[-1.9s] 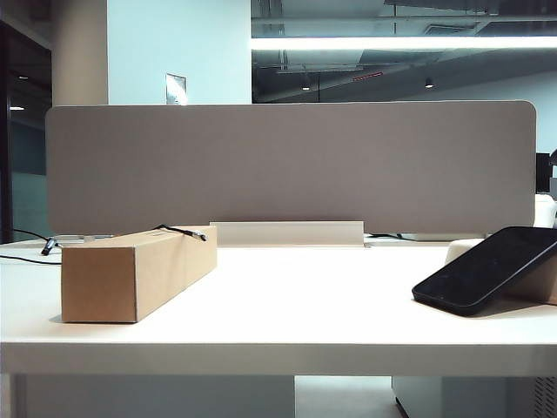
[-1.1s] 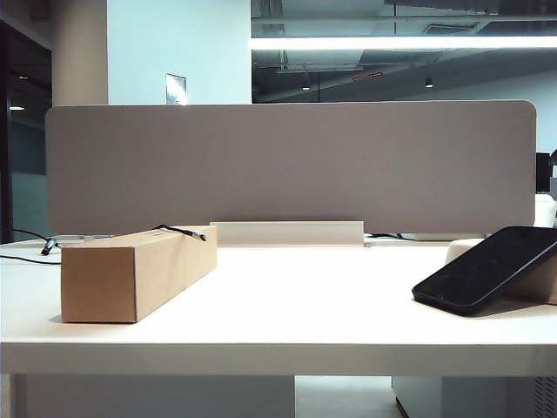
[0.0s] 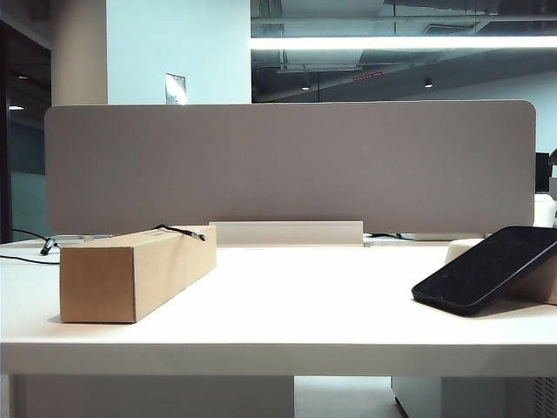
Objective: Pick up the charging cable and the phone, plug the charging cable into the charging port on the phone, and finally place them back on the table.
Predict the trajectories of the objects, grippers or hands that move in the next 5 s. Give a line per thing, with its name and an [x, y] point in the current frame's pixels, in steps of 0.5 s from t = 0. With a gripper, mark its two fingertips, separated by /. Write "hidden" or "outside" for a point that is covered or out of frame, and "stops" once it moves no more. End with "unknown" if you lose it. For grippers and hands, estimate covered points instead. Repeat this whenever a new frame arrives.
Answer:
black smartphone: [489, 269] [489, 269] [489, 269] [489, 269] [485, 268] [457, 260] [440, 156] [443, 91] [445, 51] stops
robot's left gripper: outside [61, 81]/[62, 81] [107, 133]/[130, 128] [97, 97]/[124, 94] [92, 97]/[120, 95] [102, 90]/[130, 89] [183, 133]/[195, 142] [172, 197]/[168, 218] [185, 198]/[173, 222] [191, 223]/[179, 247] [198, 235]/[188, 258]
robot's right gripper: outside outside [510, 217]/outside [481, 256]/[528, 310] [467, 256]/[494, 289] [456, 262]/[458, 265] [439, 158]/[440, 161] [458, 41]/[458, 45] [457, 46]/[457, 51] stops

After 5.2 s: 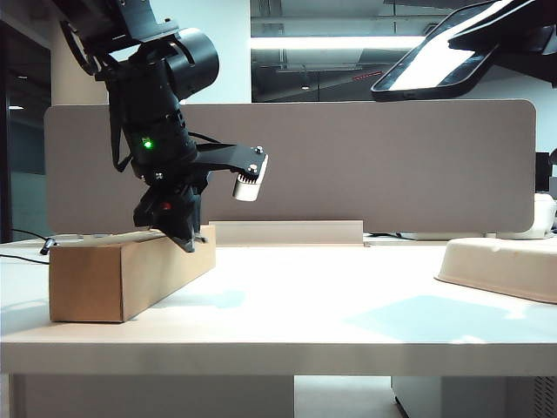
black smartphone: [444, 50] [444, 51] [445, 54] [447, 60] [447, 61] [443, 36] hidden hidden hidden hidden hidden
black charging cable: [118, 242] [118, 242] [117, 241] [117, 239] [117, 231] [138, 210] [164, 179] [184, 176] [195, 181] stops
robot's left gripper: [196, 242]/[191, 251] [193, 244]/[191, 250] [197, 245]/[194, 251] [201, 247]/[201, 249] [200, 235]/[200, 237] [249, 107]/[250, 106] outside outside outside outside outside
robot's right gripper: [455, 46]/[456, 50] [456, 47]/[457, 51] [456, 47]/[457, 51] [456, 58]/[457, 62] [456, 58]/[457, 62] [457, 34]/[458, 38] outside outside outside stops

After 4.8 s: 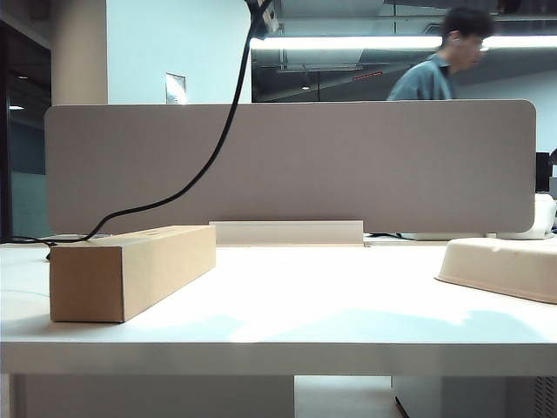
black smartphone: hidden hidden hidden hidden hidden [496, 188] [497, 222] [507, 259] [515, 265] stops
black charging cable: [193, 180] [196, 181] [203, 183] [207, 184] [209, 205] [229, 246] [238, 269] [240, 270] stops
robot's left gripper: outside outside outside outside outside [253, 83]/[261, 44] [202, 62]/[203, 61] [181, 39]/[181, 38] [173, 48]/[174, 46] [170, 44]/[170, 42] [123, 37]/[123, 37]
robot's right gripper: outside outside outside outside outside [473, 115]/[475, 118] [512, 233]/[515, 236] [522, 253]/[526, 256] [533, 262]/outside [539, 255]/outside outside

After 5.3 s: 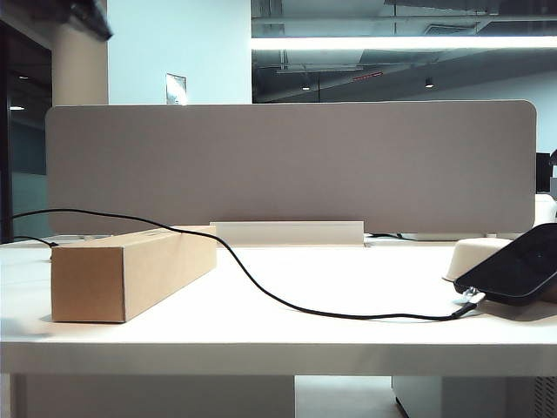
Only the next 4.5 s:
robot's left gripper: [92, 39]/[93, 38] [23, 129]/[24, 129] [15, 190]/[16, 190] [10, 207]/[11, 207] [5, 221]/[6, 221] outside outside outside stops

